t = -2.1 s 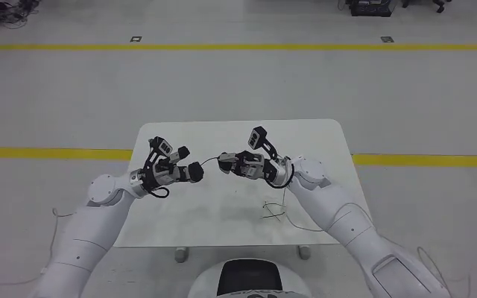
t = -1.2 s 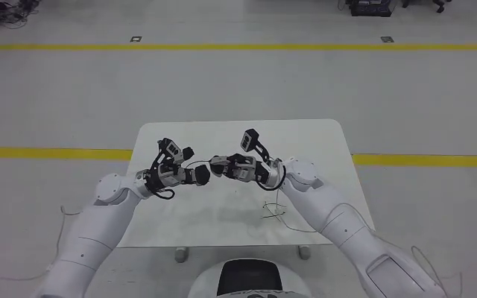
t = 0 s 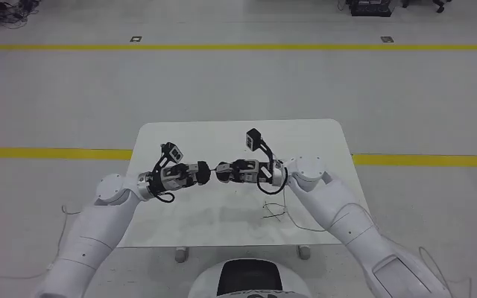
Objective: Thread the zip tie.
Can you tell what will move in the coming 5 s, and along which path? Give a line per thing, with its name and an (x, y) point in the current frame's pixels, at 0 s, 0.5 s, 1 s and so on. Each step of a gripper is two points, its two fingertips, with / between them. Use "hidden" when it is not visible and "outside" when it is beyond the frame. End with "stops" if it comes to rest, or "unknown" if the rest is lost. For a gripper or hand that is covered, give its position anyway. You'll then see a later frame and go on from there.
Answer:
black zip tie: (203, 171) (203, 172) (202, 174) (200, 175) (198, 175) (192, 172) (183, 168) stops
robot's left gripper: (210, 171)/(207, 165) (210, 171)/(209, 169) (211, 174)/(209, 169) (213, 175)/(210, 170) (210, 172)/(210, 172) (204, 169)/(204, 168) (194, 164)/(193, 164) stops
robot's right gripper: (215, 170)/(215, 170) (215, 172)/(215, 172) (215, 172)/(215, 173) (214, 174)/(214, 175) (217, 167)/(217, 172) (226, 151)/(226, 176) (227, 153)/(233, 174) (231, 156)/(243, 172) (239, 174)/(262, 178) (239, 174)/(262, 178) (241, 190)/(272, 178)

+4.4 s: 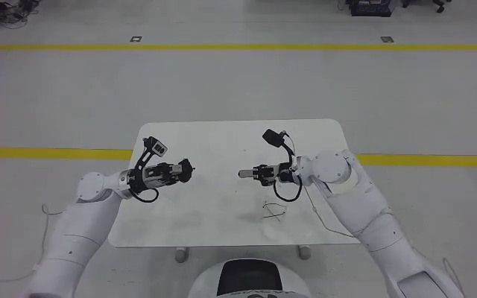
robot's right gripper: (239, 174)/(262, 178) (240, 187)/(271, 178) (241, 193)/(273, 178) (262, 207)/(288, 184) (259, 214)/(285, 192) (258, 209)/(286, 190) (258, 211)/(286, 190) (260, 209)/(287, 189) (268, 210)/(281, 198) (267, 214)/(279, 206) (268, 215)/(275, 210)

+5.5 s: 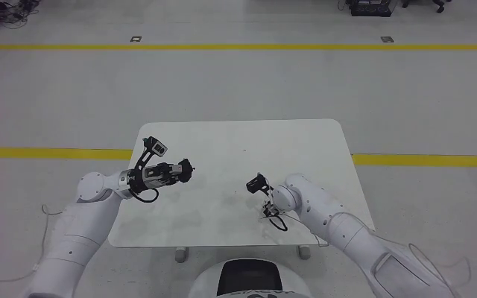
black zip tie: (181, 170) (181, 170) (181, 170) (181, 170) (181, 170) (181, 170) (184, 169) (193, 168) (203, 169) (210, 172) (215, 173)
black zip tie: (272, 213) (271, 213) (270, 209) (269, 206) (268, 203) (265, 194) (266, 165) (265, 157) (264, 153) (253, 157) (248, 156)
robot's left gripper: (192, 167)/(192, 167) (192, 167)/(192, 167) (192, 167)/(192, 167) (192, 167)/(192, 167) (192, 167)/(192, 167) (192, 167)/(192, 167) (192, 167)/(192, 167) (198, 166)/(198, 166) (213, 165)/(213, 165) (221, 167)/(221, 167) (225, 169)/(225, 169)
robot's right gripper: (266, 213)/(271, 210) (269, 212)/(270, 211) (269, 207)/(270, 207) (270, 204)/(270, 204) (266, 201)/(266, 201) (266, 201)/(266, 200) (268, 163)/(268, 163) (267, 155)/(267, 155) (264, 152)/(265, 152) (253, 156)/(253, 156) (248, 157)/(248, 156)

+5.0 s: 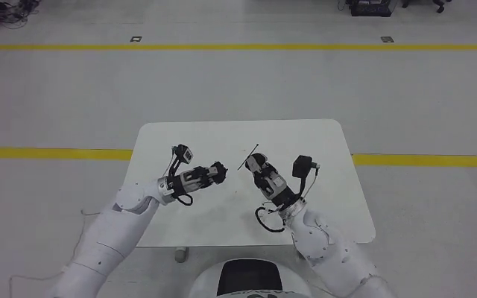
black zip tie: (248, 156) (239, 162) stops
robot's right gripper: (248, 157)/(248, 156) (240, 161)/(240, 161) (239, 161)/(239, 161) (238, 163)/(238, 163) (239, 162)/(240, 162) (239, 163)/(239, 163) (241, 162)/(241, 162) (239, 163)/(239, 163) (238, 164)/(239, 163) (237, 164)/(238, 164) (235, 167)/(236, 166)

